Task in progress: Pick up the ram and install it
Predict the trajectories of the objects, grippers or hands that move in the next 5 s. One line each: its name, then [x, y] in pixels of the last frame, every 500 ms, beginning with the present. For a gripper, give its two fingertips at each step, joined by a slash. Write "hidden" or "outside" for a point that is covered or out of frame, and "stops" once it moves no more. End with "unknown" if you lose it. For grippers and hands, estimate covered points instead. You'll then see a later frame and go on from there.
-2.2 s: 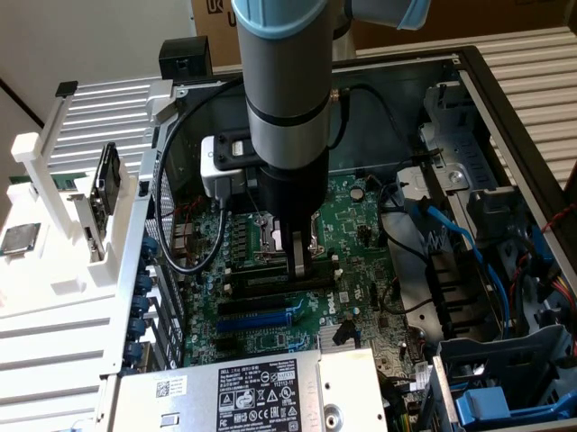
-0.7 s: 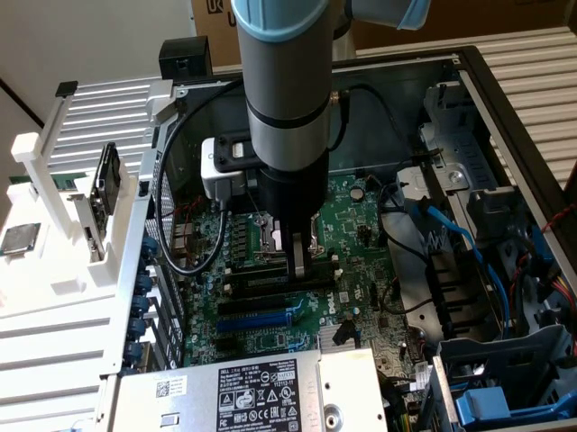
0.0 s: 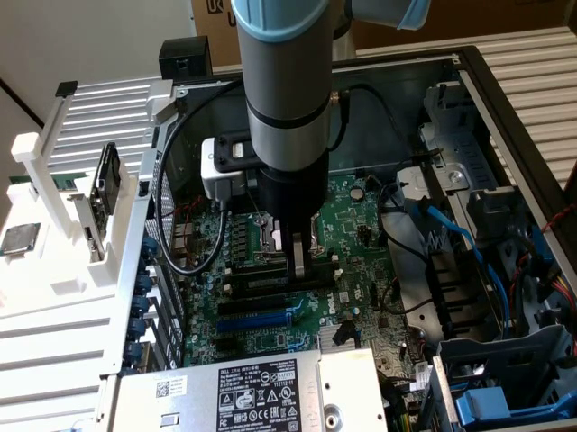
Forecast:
black robot gripper: [300, 282]/[299, 273] [300, 282]/[299, 273] [300, 280]/[299, 271] [298, 274]/[297, 265] [297, 270]/[296, 261] stops

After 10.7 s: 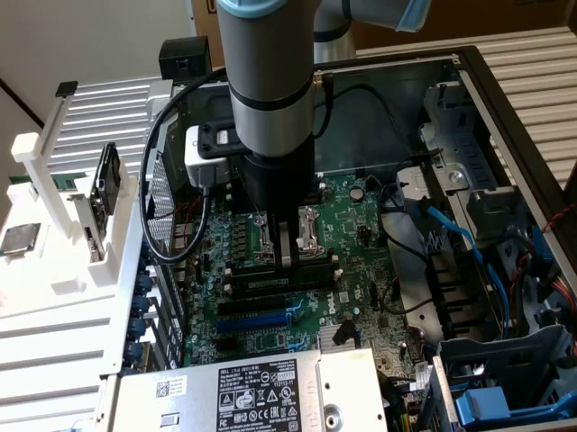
black robot gripper: [287, 271]/[286, 266] [287, 271]/[286, 266] [287, 271]/[286, 266] [287, 272]/[286, 266] [287, 272]/[286, 267] [287, 273]/[286, 267] [287, 273]/[286, 267] [287, 271]/[286, 265] [286, 265]/[285, 260] [286, 260]/[285, 255] [286, 255]/[285, 250]

